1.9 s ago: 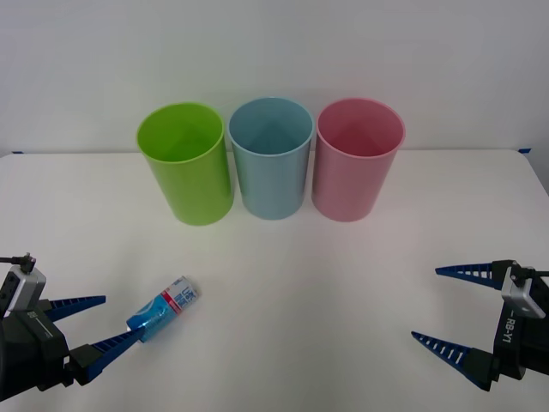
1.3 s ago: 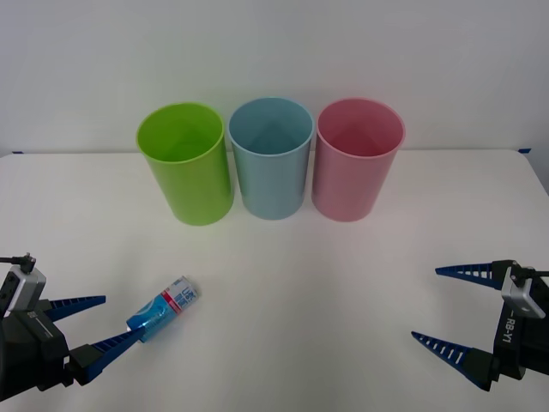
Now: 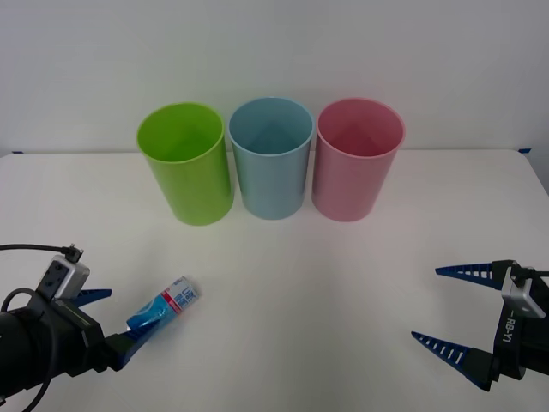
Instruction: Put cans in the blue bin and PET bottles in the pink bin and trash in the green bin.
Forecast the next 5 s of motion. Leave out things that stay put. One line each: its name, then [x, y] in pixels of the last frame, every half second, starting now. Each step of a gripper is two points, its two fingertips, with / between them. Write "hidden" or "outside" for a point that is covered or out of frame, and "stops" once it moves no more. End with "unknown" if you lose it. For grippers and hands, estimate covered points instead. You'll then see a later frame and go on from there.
blue and silver soda can: [163, 309] [163, 309] [163, 309] [163, 309] [163, 309] [163, 309] [163, 309] [164, 309] [165, 311] [166, 311] [166, 296]
robot's left gripper: [155, 325]/[111, 296] [152, 321]/[109, 290] [152, 323]/[110, 291] [169, 326]/[131, 291] [179, 325]/[143, 292] [190, 324]/[154, 292] [192, 329]/[157, 297] [194, 320]/[163, 292] [186, 314]/[167, 296] [180, 307]/[177, 303] [182, 293]/[178, 289]

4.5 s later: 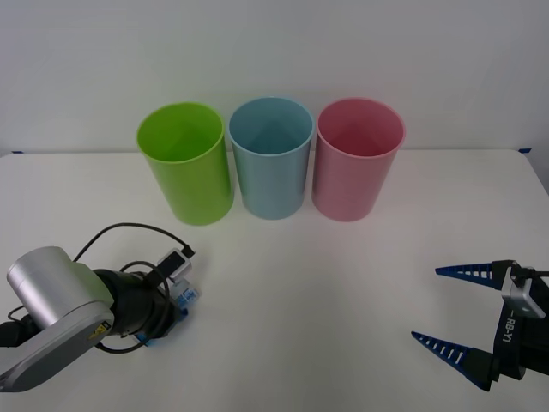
blue and silver soda can: [166, 312] [166, 297] [166, 283] [169, 264] [177, 234] [186, 205] [196, 143] [221, 101] [247, 80] [257, 76] [263, 101]
robot's left gripper: [180, 308]/[176, 303] [181, 295]/[178, 291] [183, 264]/[180, 260] [177, 271]/[174, 267] [189, 255]/[186, 251] [201, 202]/[197, 198] [211, 127]/[206, 124] [233, 86]/[229, 84] [264, 66]/[260, 65] [269, 63]/[265, 62] [271, 67]/[267, 66]

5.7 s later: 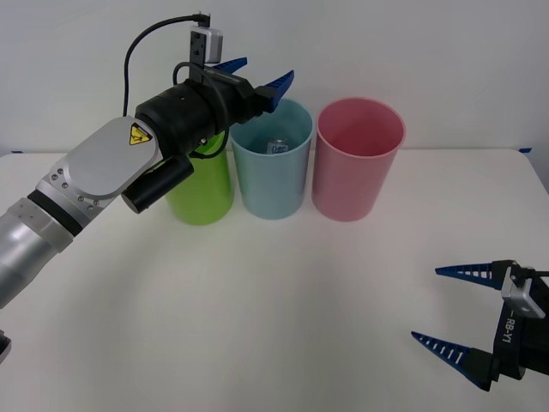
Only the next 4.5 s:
robot's left gripper: [291, 74]/[250, 61] [295, 72]/[250, 56] [286, 31]/[238, 18] [219, 35]/[174, 16] [165, 101]/[127, 75] [136, 182]/[100, 149] [132, 239]/[96, 208] [140, 278]/[103, 248] [144, 309]/[108, 280] [145, 320]/[110, 292]

